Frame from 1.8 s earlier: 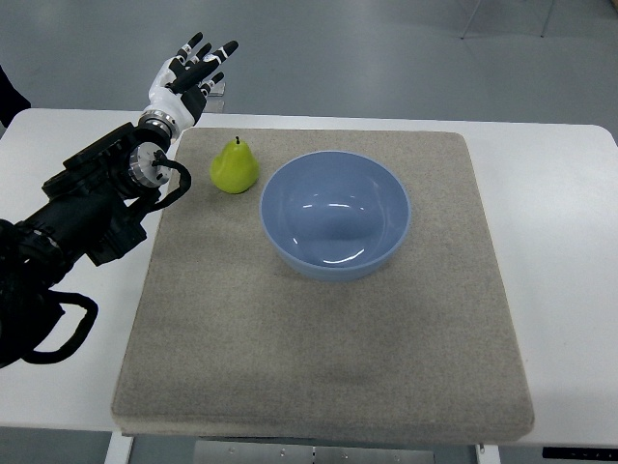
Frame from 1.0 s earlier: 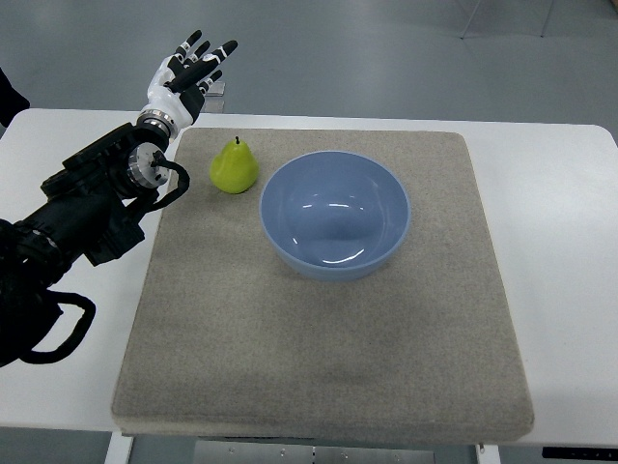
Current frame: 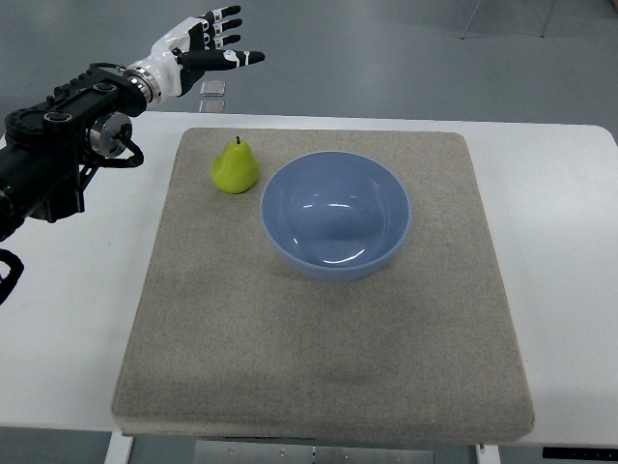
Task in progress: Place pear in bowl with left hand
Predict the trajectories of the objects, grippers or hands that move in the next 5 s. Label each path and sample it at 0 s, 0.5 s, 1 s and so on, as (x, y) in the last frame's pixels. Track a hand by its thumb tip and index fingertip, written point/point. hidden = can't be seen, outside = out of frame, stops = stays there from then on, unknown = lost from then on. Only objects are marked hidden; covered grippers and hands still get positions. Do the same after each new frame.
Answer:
green pear: (235, 168) (235, 168) (235, 168) (235, 168) (235, 168) (235, 168) (236, 168) (237, 168) (237, 170) (238, 171) (262, 146)
black and white five-fingered robot hand: (263, 57)/(238, 9) (261, 78)/(262, 15) (253, 111)/(277, 44) (235, 149)/(271, 95) (224, 166)/(261, 123) (226, 182)/(265, 139) (229, 194)/(269, 151) (231, 197)/(272, 153) (233, 199)/(271, 160) (235, 200)/(269, 167) (262, 177)/(294, 143)

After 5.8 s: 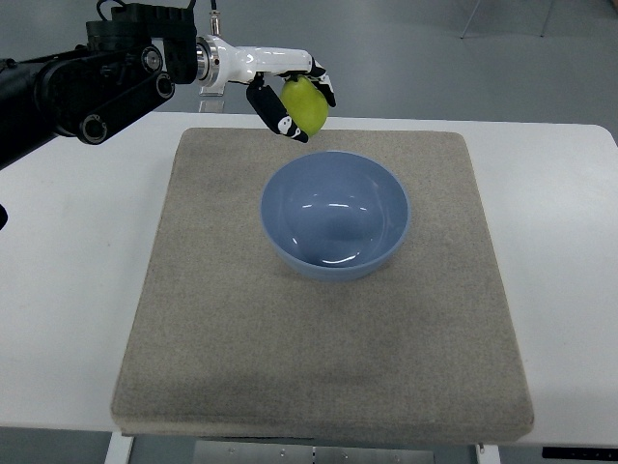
green pear: (303, 105) (316, 138) (328, 171) (331, 195) (327, 213) (324, 232) stops
black and white five-fingered robot hand: (306, 140)/(334, 104) (315, 172)/(347, 139) (325, 204)/(360, 174) (330, 211)/(372, 175) (334, 202)/(384, 154) (337, 193)/(396, 134) (330, 124)/(356, 60) (318, 77)/(303, 23) (286, 58)/(255, 20) (239, 60)/(209, 43) (221, 58)/(191, 48)

